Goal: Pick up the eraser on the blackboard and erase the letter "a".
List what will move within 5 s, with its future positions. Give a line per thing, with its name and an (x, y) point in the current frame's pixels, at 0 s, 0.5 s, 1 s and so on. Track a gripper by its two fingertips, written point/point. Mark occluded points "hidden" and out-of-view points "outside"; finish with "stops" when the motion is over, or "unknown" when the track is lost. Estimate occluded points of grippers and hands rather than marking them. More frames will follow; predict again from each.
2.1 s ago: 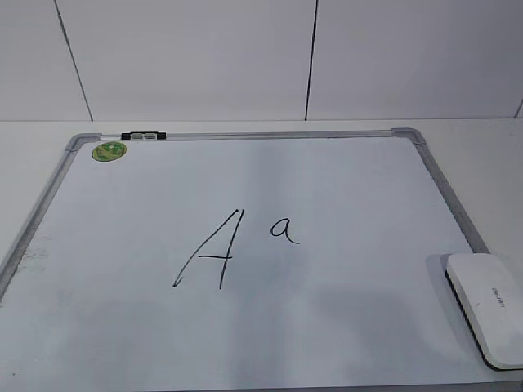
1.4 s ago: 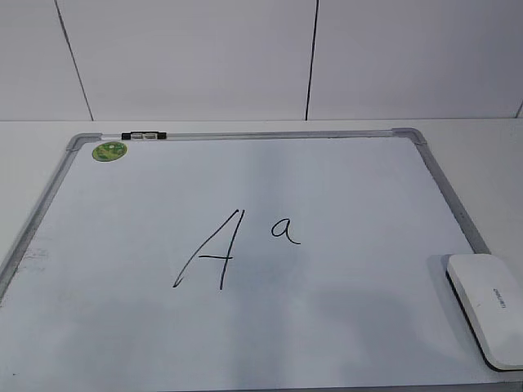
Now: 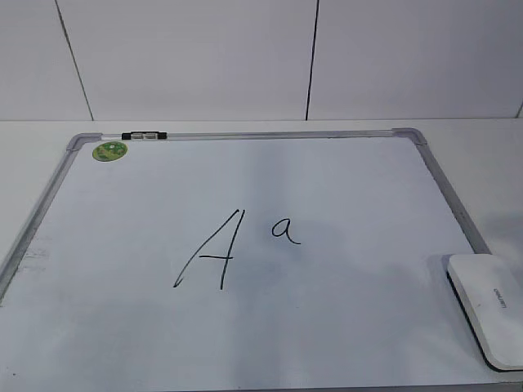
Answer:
robot's right gripper: outside outside outside (508, 314)/outside (499, 313)/outside (485, 328)/outside (472, 309)/outside (472, 318)/outside (469, 311)/outside (465, 317)/outside (470, 315)/(521, 313)

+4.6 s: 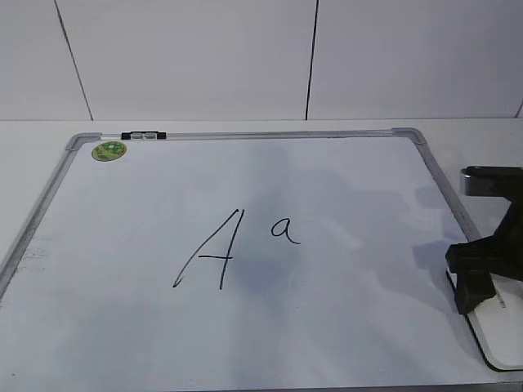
white board eraser: (491, 310) (493, 311) (494, 312) (450, 271) (407, 230) (386, 218) (382, 221) stops
robot's left gripper: outside outside outside outside outside outside outside outside outside (7, 235)/(28, 233) (17, 250)/(38, 248)
robot's right gripper: (465, 316)/outside (470, 315)/(519, 313) (472, 316)/(521, 314) (451, 241)/(502, 237) (382, 198)/(428, 190) (353, 216)/(396, 205) stops

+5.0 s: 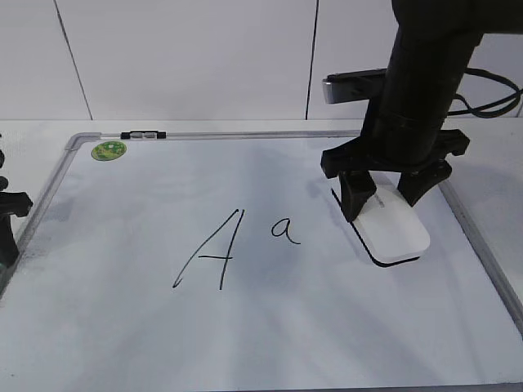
white board eraser: (380, 223) (380, 223) (372, 222) (351, 228) (332, 234) (328, 236) (306, 247) (299, 249) (311, 234) (327, 211) (372, 126)
robot's left gripper: (18, 252)/(38, 250) (28, 255)/(36, 254) (31, 253)/(34, 253) (31, 253)/(34, 252) (31, 252)/(34, 252) (32, 252)/(35, 251) stops
robot's right gripper: (351, 217)/(393, 207) (351, 217)/(393, 207) (348, 218)/(391, 208) (321, 219)/(360, 210) (305, 232)/(342, 223) (300, 234)/(337, 224) (275, 250)/(311, 235) (274, 251)/(310, 235) (298, 235)/(334, 224) (300, 202)/(338, 192) (343, 119)/(388, 107)

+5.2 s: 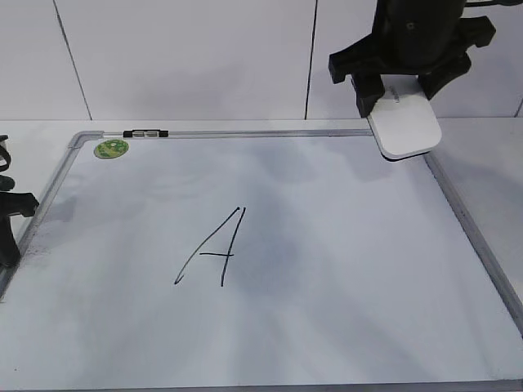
white board eraser: (397, 116) (472, 124) (489, 172) (467, 205) (456, 226) (453, 229) (450, 226) stops
robot's left gripper: (35, 249)/(37, 249) (35, 249)/(38, 249) (35, 249)/(38, 249) (36, 249)/(39, 249) (36, 249)/(39, 249) (36, 249)/(39, 249) (36, 249)/(39, 249) (36, 249)/(39, 249) (36, 249)/(39, 249) (36, 249)/(40, 249) (20, 242)/(49, 238)
robot's right gripper: (368, 110)/(415, 97) (443, 116)/(494, 108) (458, 167)/(507, 165) (435, 205)/(479, 204) (428, 226)/(471, 225) (428, 227)/(470, 226) (422, 221)/(464, 220) (421, 224)/(463, 223) (420, 226)/(465, 224) (413, 206)/(465, 203) (416, 172)/(468, 170)

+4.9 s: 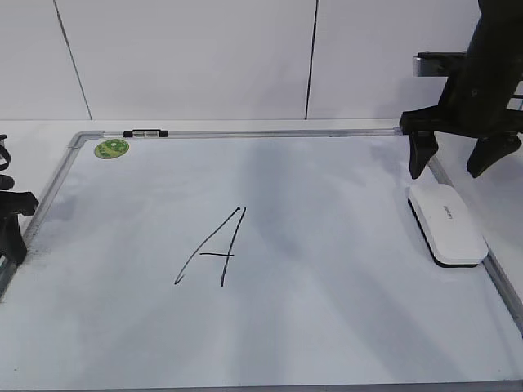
robot's left gripper: (26, 250)/(48, 247) outside/(30, 176) outside outside outside stops
robot's right gripper: (414, 177)/(466, 175) (436, 120)/(493, 120) (506, 12)/outside outside outside stops

